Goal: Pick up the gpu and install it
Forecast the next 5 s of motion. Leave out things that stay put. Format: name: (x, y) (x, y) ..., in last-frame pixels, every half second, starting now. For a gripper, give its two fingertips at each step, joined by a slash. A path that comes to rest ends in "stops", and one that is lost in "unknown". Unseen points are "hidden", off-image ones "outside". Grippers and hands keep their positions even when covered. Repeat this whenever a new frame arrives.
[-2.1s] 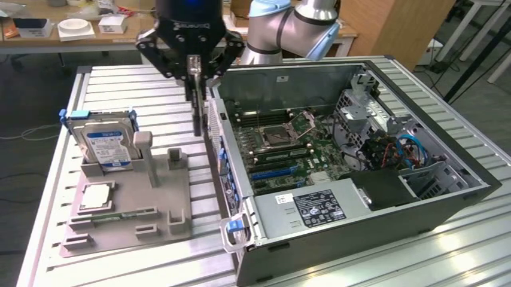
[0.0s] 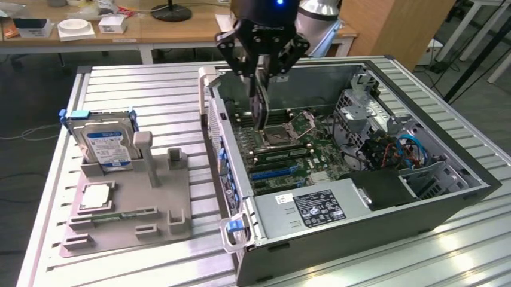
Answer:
graphics card: (260, 97) (274, 97) (286, 97) (299, 96) (307, 96) (307, 96) (307, 96) (309, 96) (311, 95) (313, 94) (315, 92)
gripper: (261, 93)/(251, 94) (274, 92)/(264, 93) (287, 92)/(277, 92) (299, 91)/(290, 91) (307, 90)/(298, 90) (307, 90)/(298, 90) (307, 90)/(298, 90) (307, 90)/(298, 90) (310, 90)/(301, 90) (318, 90)/(310, 91) (318, 91)/(310, 92)

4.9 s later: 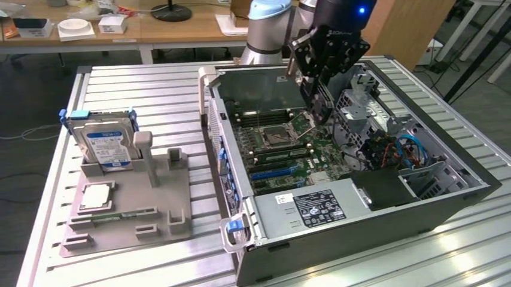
graphics card: (315, 92) (315, 92) (314, 92) (312, 90) (311, 89) (310, 88) (308, 88) (307, 88) (306, 88) stops

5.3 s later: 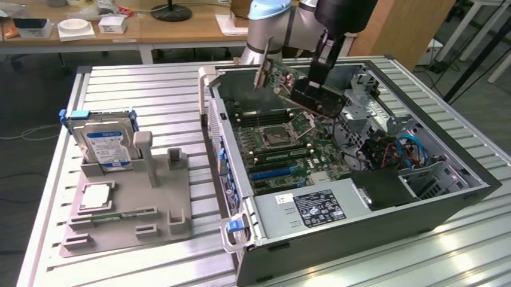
graphics card: (302, 88) (301, 89) (300, 90) (299, 91) (298, 92) (298, 93) (298, 94) (299, 96) (299, 98) stops
gripper: (313, 90)/(311, 95) (313, 91)/(311, 96) (312, 91)/(312, 96) (311, 91)/(312, 97) (311, 92)/(312, 97) (310, 92)/(312, 98) (310, 93)/(313, 98) (310, 94)/(313, 100) (310, 95)/(315, 101) (311, 95)/(315, 101) (316, 95)/(320, 100)

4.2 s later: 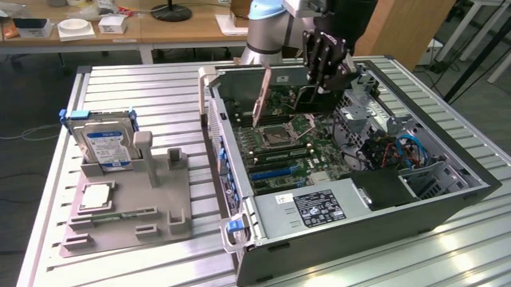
graphics card: (299, 99) (300, 100) (301, 101) (302, 102) (303, 103) (303, 103) (303, 104) (302, 106) (300, 110) (297, 115) (296, 119)
gripper: (311, 95)/(315, 101) (313, 95)/(318, 101) (316, 95)/(320, 101) (316, 98)/(319, 104) (315, 98)/(319, 104) (315, 100)/(319, 105) (315, 99)/(319, 105) (315, 101)/(319, 107) (313, 105)/(317, 111) (310, 111)/(314, 117) (308, 115)/(312, 120)

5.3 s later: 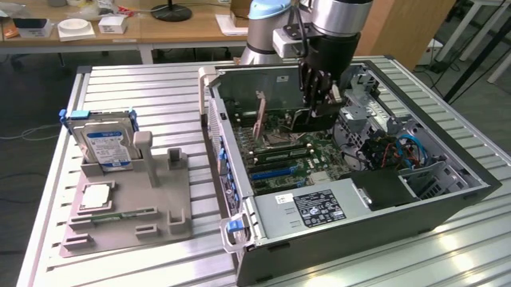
graphics card: (295, 121) (293, 126) (291, 130) (289, 135) (287, 140) (286, 143) (285, 146) (284, 149) (282, 153) (280, 156) (277, 159)
gripper: (307, 117)/(311, 123) (305, 120)/(309, 126) (303, 124)/(306, 129) (300, 126)/(303, 132) (296, 130)/(299, 135) (295, 134)/(299, 139) (296, 139)/(300, 145) (295, 145)/(298, 151) (292, 148)/(295, 154) (289, 151)/(292, 157) (286, 154)/(289, 160)

